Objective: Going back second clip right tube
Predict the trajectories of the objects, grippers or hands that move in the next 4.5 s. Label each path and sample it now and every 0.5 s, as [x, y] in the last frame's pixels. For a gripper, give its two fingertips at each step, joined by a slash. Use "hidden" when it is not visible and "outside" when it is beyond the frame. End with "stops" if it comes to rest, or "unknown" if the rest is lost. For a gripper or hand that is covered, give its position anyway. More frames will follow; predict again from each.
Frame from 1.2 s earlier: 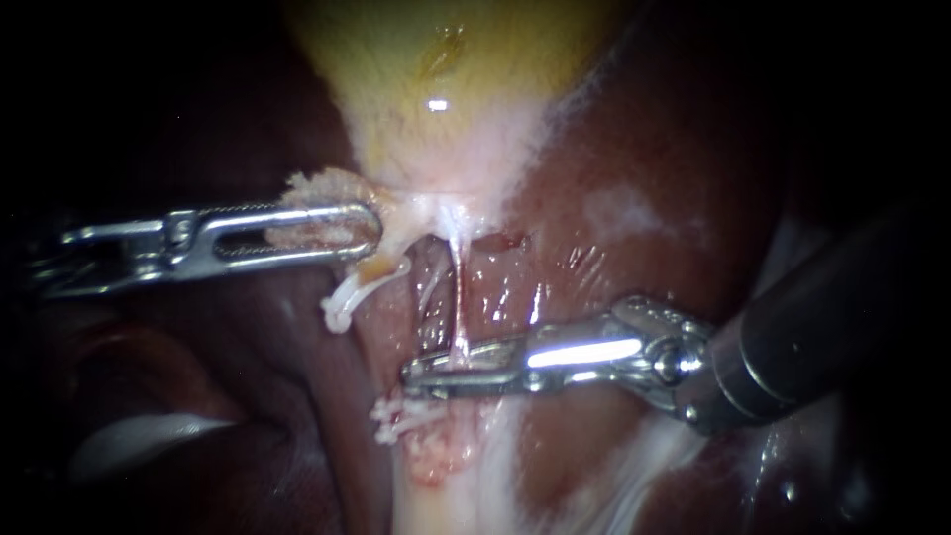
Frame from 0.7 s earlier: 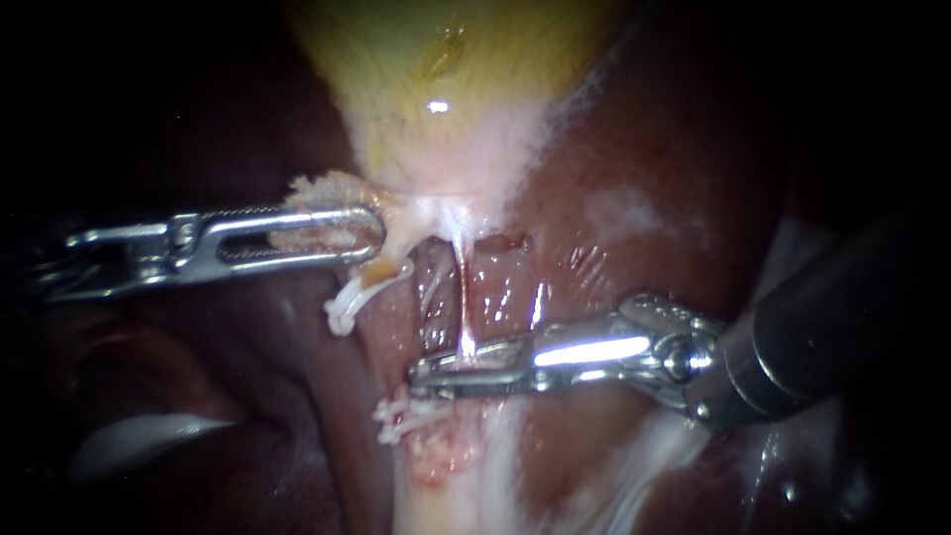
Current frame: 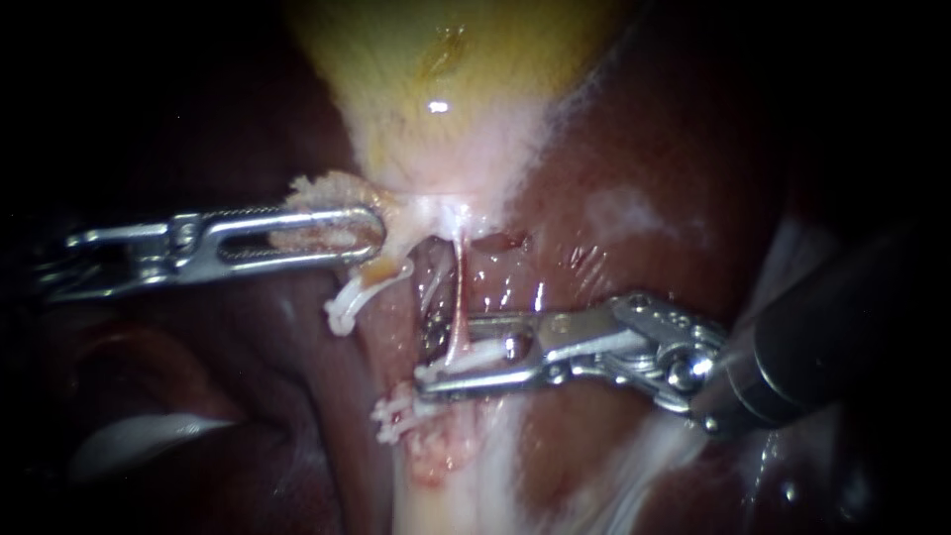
left gripper: [380, 226]/[383, 235] [382, 227]/[385, 236] [382, 228]/[385, 237] [382, 228]/[385, 237] [382, 229]/[385, 238] [382, 229]/[385, 238] [382, 229]/[385, 238] [382, 229]/[385, 238] [389, 232]/[392, 241] [424, 232]/[427, 241]
right gripper: [426, 324]/[422, 392] [428, 339]/[438, 416] [427, 337]/[436, 416] [426, 336]/[434, 416] [421, 336]/[420, 417] [401, 346]/[394, 425] [447, 316]/[448, 392] [528, 278]/[533, 366] [569, 266]/[576, 364] [582, 263]/[590, 363]

